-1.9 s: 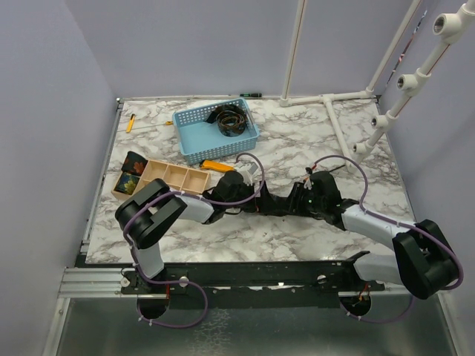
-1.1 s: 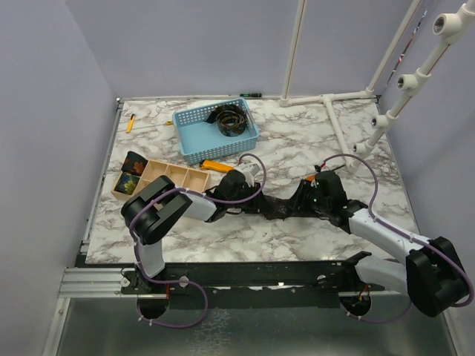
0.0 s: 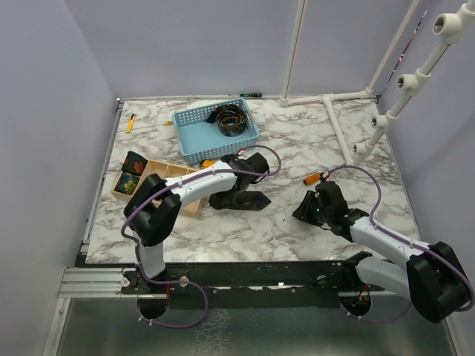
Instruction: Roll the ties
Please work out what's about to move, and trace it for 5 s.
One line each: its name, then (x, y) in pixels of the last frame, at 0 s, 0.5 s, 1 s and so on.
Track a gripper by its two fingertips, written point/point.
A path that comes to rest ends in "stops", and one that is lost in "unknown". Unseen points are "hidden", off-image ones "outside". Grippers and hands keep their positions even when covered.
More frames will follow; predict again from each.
dark patterned tie: (239, 200) (239, 200) (239, 200) (239, 198) (241, 195) (244, 193) (245, 193) (247, 193) (250, 196) (248, 199) (247, 201)
robot's left gripper: (215, 196)/(218, 198) (218, 195)/(220, 197) (228, 192)/(240, 202) (231, 184)/(249, 196) (207, 197)/(228, 201) (221, 212)/(221, 212) (226, 210)/(226, 210) (233, 205)/(233, 205) (238, 205)/(238, 205) (239, 207)/(239, 207) (232, 213)/(232, 213)
robot's right gripper: (293, 214)/(299, 216) (293, 220)/(298, 222) (291, 220)/(297, 222) (292, 220)/(298, 223) (279, 192)/(287, 195) (246, 162)/(253, 164) (231, 174)/(237, 175) (230, 182)/(236, 182) (234, 186)/(239, 187) (235, 188)/(242, 190) (252, 175)/(263, 178)

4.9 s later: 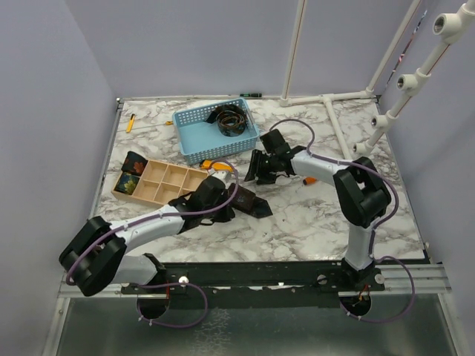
robot's left gripper: (235, 214)/(235, 214) (218, 186)/(218, 186) (213, 185)/(213, 185) (213, 189)/(213, 189) (208, 188)/(227, 183) (211, 192)/(229, 187) (212, 197)/(230, 192) (219, 195)/(236, 190) (227, 196)/(243, 191) (222, 190)/(239, 186) (211, 184)/(230, 180)
robot's right gripper: (246, 180)/(257, 183) (265, 210)/(270, 210) (263, 215)/(267, 216) (269, 196)/(272, 197) (251, 186)/(267, 188) (247, 191)/(260, 191) (253, 193)/(265, 194) (255, 191)/(268, 193) (257, 190)/(268, 192) (264, 183)/(280, 184) (255, 183)/(271, 183)

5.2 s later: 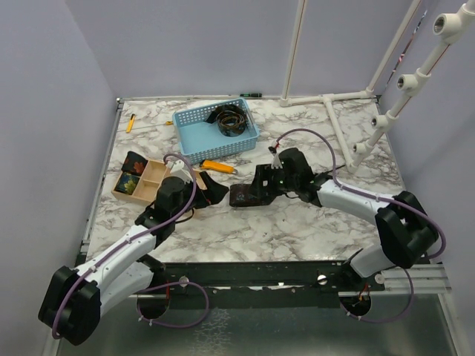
dark patterned tie: (251, 195) (251, 195) (252, 196) (251, 196) (251, 196) (251, 197) (252, 197) (252, 196) (255, 190) (260, 187) (262, 186)
robot's left gripper: (210, 191)/(227, 187) (210, 195)/(228, 191) (212, 195)/(230, 190) (215, 195)/(233, 191) (227, 189)/(244, 185) (228, 197)/(245, 192) (221, 196)/(238, 190) (217, 196)/(235, 190) (219, 199)/(236, 193) (226, 197)/(243, 191) (238, 188)/(255, 183)
robot's right gripper: (248, 191)/(263, 189) (252, 194)/(267, 193) (257, 196)/(272, 195) (265, 196)/(278, 197) (266, 194)/(278, 194) (265, 191)/(280, 192) (248, 188)/(267, 184) (252, 196)/(269, 192) (257, 191)/(273, 190) (263, 188)/(273, 189) (268, 187)/(274, 190)

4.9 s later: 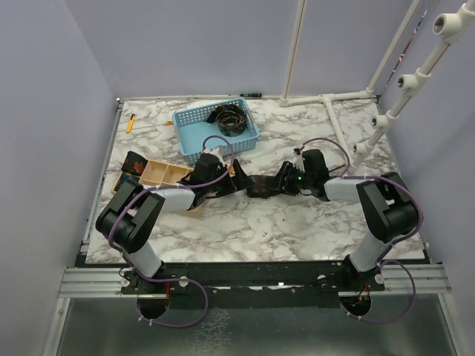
dark patterned tie: (262, 186) (263, 186) (264, 186) (264, 187) (265, 194) (230, 164) (181, 146) (180, 156) (194, 165) (208, 174) (223, 182)
wooden compartment tray: (161, 185) (161, 185) (161, 185) (161, 185) (161, 185) (161, 185) (161, 185) (163, 185) (197, 193) (227, 200) (237, 204)
rolled blue-green floral tie: (127, 183) (127, 183) (127, 183) (127, 183) (127, 183) (127, 183) hidden hidden (177, 200) (191, 202) (201, 204)
robot's left gripper: (236, 189)/(254, 183) (248, 183)/(264, 178) (257, 187)/(269, 183) (262, 189)/(266, 187) (263, 196)/(266, 195) (231, 171)/(235, 170) (170, 150)/(176, 149) (174, 162)/(179, 161) (188, 169)/(193, 169) (204, 179)/(209, 179) (219, 184)/(223, 184)
robot's right gripper: (268, 187)/(274, 190) (269, 188)/(274, 191) (270, 189)/(273, 191) (270, 189)/(273, 191) (276, 180)/(292, 187) (268, 178)/(283, 181) (202, 192)/(217, 192) (201, 195)/(213, 196) (243, 196)/(250, 197) (274, 204)/(280, 206) (283, 209)/(296, 213)

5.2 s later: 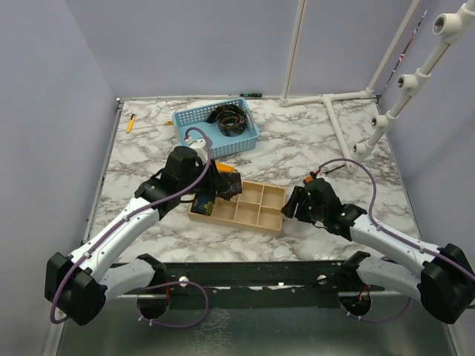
dark patterned tie: (228, 185) (231, 178) (239, 178) (246, 178) (246, 185) (245, 186) (242, 187) (239, 187) (235, 188) (229, 188) (230, 190)
robot's left gripper: (224, 185)/(228, 185) (226, 179)/(230, 179) (222, 181)/(227, 181) (243, 178)/(246, 178) (243, 187)/(246, 186) (242, 182)/(246, 182) (234, 187)/(238, 187) (233, 187)/(237, 187) (226, 186)/(230, 187) (223, 185)/(227, 187) (227, 186)/(231, 188)
robot's right gripper: (283, 210)/(296, 213) (285, 209)/(291, 211) (282, 204)/(292, 205) (284, 215)/(295, 216) (285, 215)/(295, 215) (284, 214)/(294, 215) (284, 214)/(294, 215) (284, 214)/(294, 215) (285, 214)/(294, 215) (282, 213)/(293, 215) (276, 209)/(283, 211)

